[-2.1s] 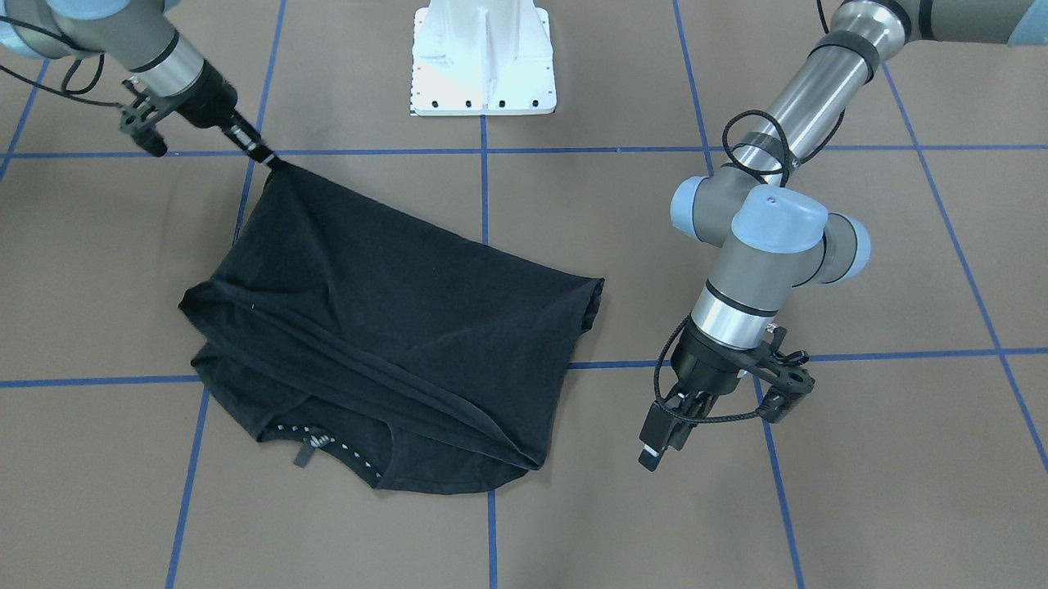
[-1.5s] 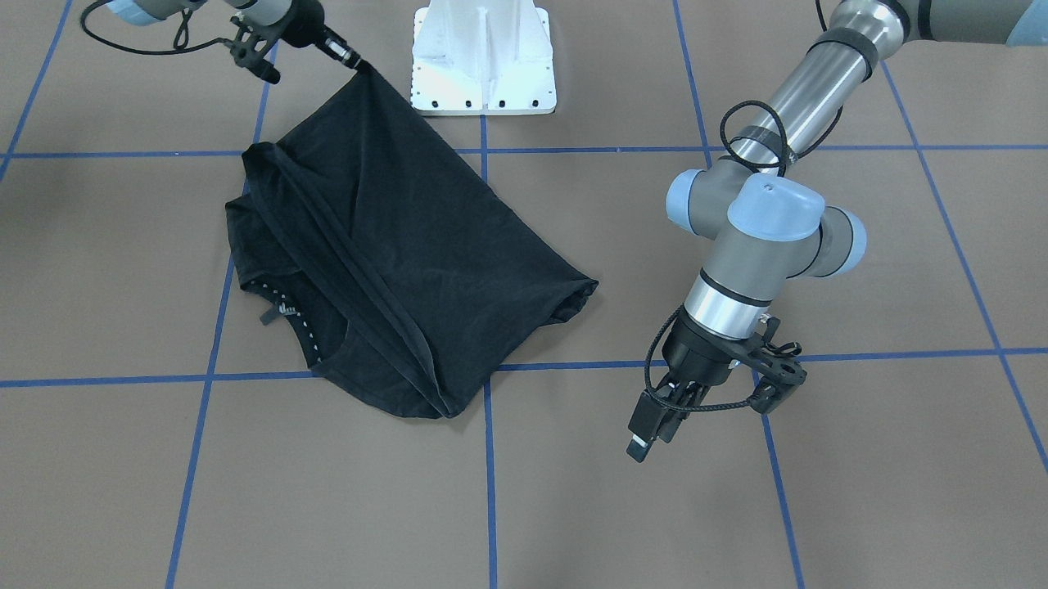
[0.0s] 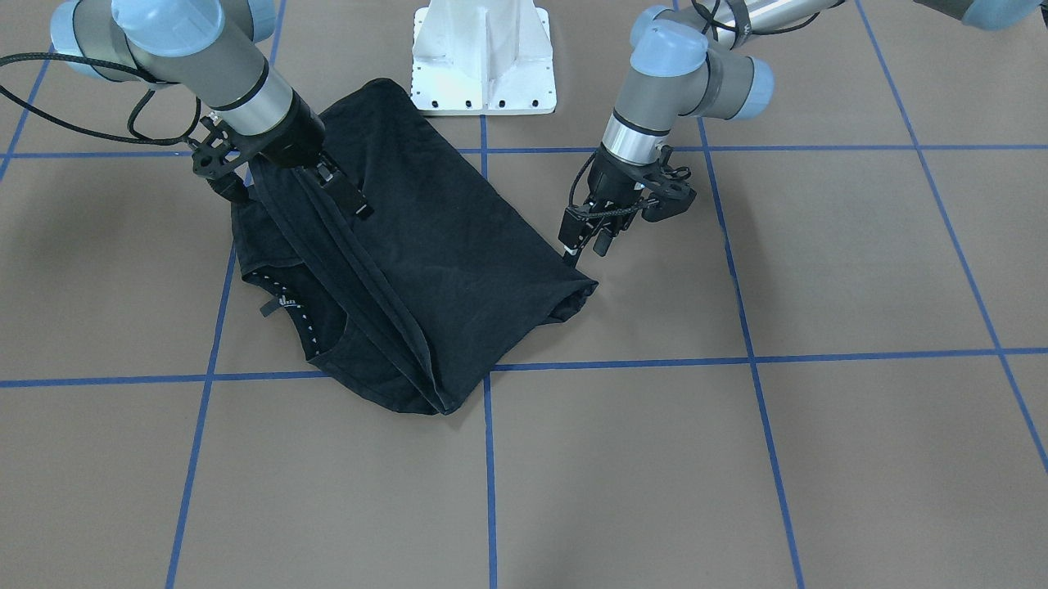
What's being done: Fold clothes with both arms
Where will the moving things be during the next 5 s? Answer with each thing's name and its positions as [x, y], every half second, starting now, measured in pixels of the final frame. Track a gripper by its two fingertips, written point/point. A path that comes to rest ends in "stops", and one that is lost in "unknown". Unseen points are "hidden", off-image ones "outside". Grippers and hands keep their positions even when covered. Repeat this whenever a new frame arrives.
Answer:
black T-shirt: [393, 259] [393, 259] [393, 259] [393, 259] [404, 274] [415, 290] [423, 315] [429, 343] stops
robot's left gripper: [597, 256]/[568, 266] [597, 263]/[569, 274] [596, 274]/[567, 283] [595, 295]/[569, 302] [588, 309]/[586, 310] [597, 368]/[596, 369] [570, 488]/[569, 488] [552, 528]/[542, 529] [612, 541]/[553, 547] [682, 473]/[622, 473] [715, 431]/[659, 428]
robot's right gripper: [367, 216]/[337, 181] [365, 223]/[334, 188] [364, 223]/[334, 187] [364, 222]/[334, 186] [363, 222]/[333, 186] [361, 224]/[331, 188] [356, 227]/[327, 190] [354, 241]/[326, 206] [392, 247]/[362, 218] [433, 200]/[382, 186] [417, 176]/[369, 172]

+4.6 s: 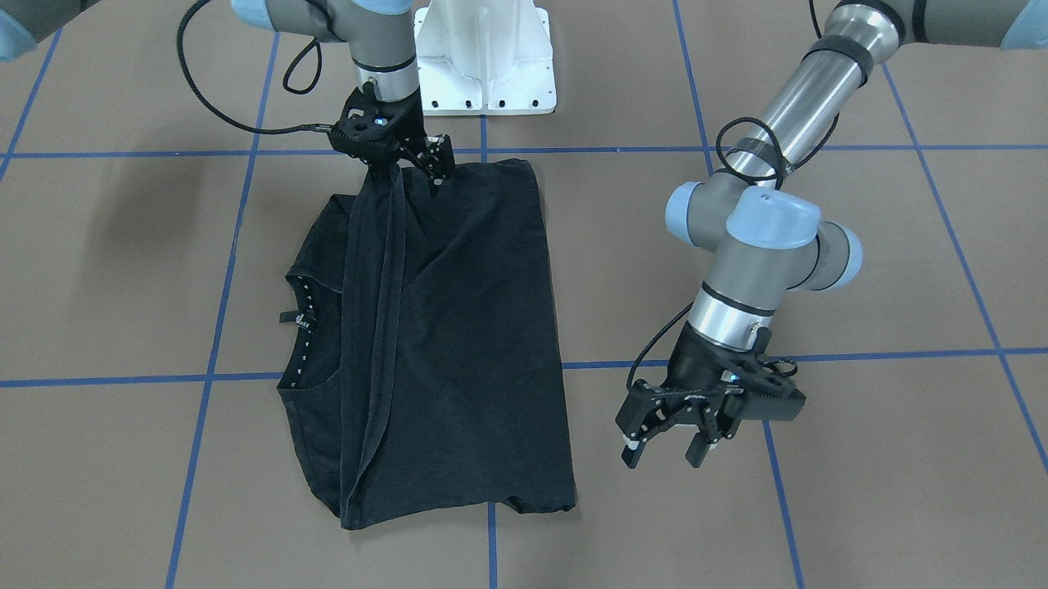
black T-shirt: [431, 349] [431, 349] [431, 349] [431, 349] [430, 347] [424, 338] [418, 329] stops
robot's left gripper: [689, 466]/[629, 465] [716, 429]/[661, 426] [716, 424]/[661, 421] [714, 423]/[659, 420] [711, 422]/[657, 420] [704, 421]/[651, 419] [703, 421]/[649, 419] stops
robot's right gripper: [432, 194]/[379, 182] [415, 175]/[370, 173] [408, 182]/[373, 182] [401, 185]/[381, 185] [389, 190]/[389, 190] [332, 181]/[332, 181] [325, 174]/[322, 173] [336, 182]/[288, 173] [336, 204]/[277, 194] [373, 286]/[314, 280] [331, 330]/[268, 329]

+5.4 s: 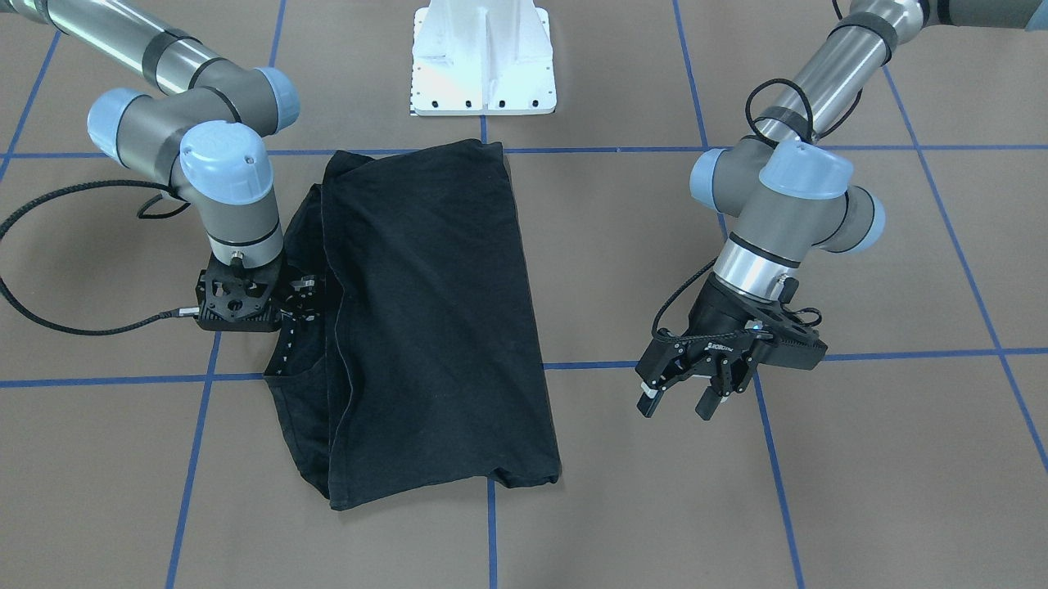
black T-shirt: [416, 326] [416, 326] [416, 326] [416, 326] [416, 326] [416, 326] [416, 326] [413, 322] [408, 315] [404, 306] [403, 304]
robot's left gripper: [699, 418]/[645, 414] [698, 417]/[644, 413] [698, 417]/[644, 413] [697, 417]/[642, 413] [695, 417]/[642, 413] [694, 417]/[641, 414] [693, 416]/[640, 414] [689, 414]/[637, 411] [640, 324]/[601, 319] [567, 198]/[537, 193] [538, 151]/[507, 150]
robot's right gripper: [303, 326]/[239, 324] [332, 289]/[283, 264] [335, 242]/[309, 210] [332, 210]/[306, 179] [340, 198]/[316, 172] [335, 197]/[316, 176] [325, 189]/[324, 188] [326, 182]/[326, 182] [324, 162]/[323, 161] [335, 146]/[334, 145] [336, 145]/[336, 144]

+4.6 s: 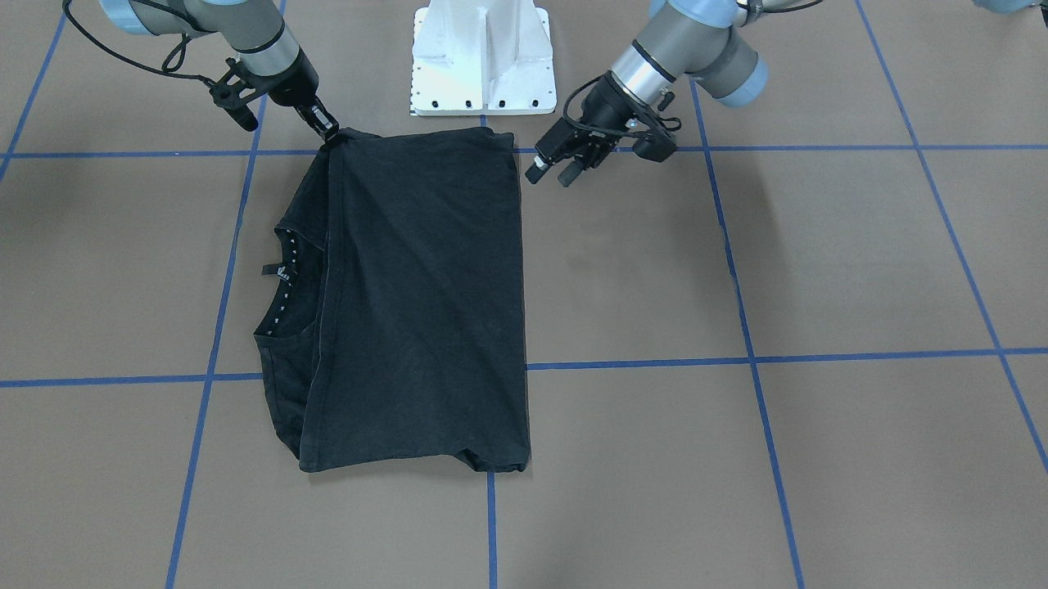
black T-shirt: [403, 304] [403, 304] [403, 304] [403, 304] [403, 304] [403, 304] [405, 293] [408, 282] [407, 293] [403, 323] [399, 353]
robot's left gripper: [560, 188]/[530, 183] [536, 147]/[505, 146] [522, 135]/[493, 134] [519, 139]/[493, 138] [512, 142]/[489, 141] [499, 145]/[498, 144] [504, 121]/[504, 121] [507, 92]/[506, 91] [507, 157]/[507, 157] [530, 278]/[530, 278] [550, 397]/[539, 401]
robot's right gripper: [335, 145]/[334, 145] [336, 145]/[336, 144] [334, 147]/[333, 146] [333, 147]/[332, 147] [332, 148]/[332, 148] [331, 149]/[331, 149] [329, 149]/[328, 149] [319, 133]/[318, 132] [309, 185]/[308, 184] [296, 298]/[296, 297] [294, 410]/[288, 400]

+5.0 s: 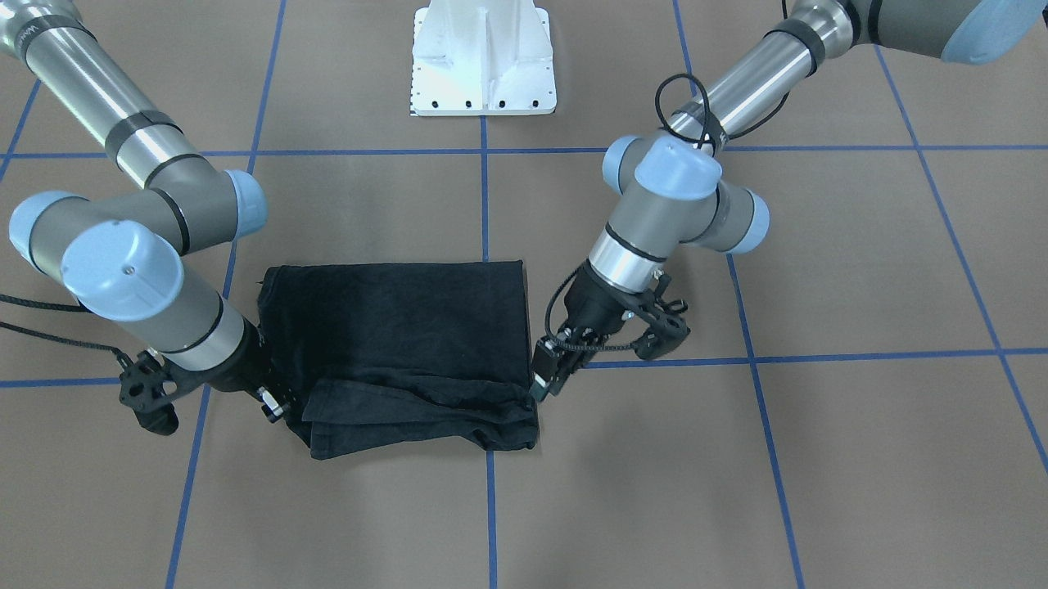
robot's left gripper: [548, 394]/[538, 398] [605, 432]/[562, 448] [723, 426]/[666, 421] [977, 357]/[897, 331] outside/[1032, 244] outside outside outside outside stops
robot's right gripper: [294, 407]/[288, 398] [291, 460]/[260, 416] [192, 476]/[137, 446] outside outside outside outside outside outside outside outside

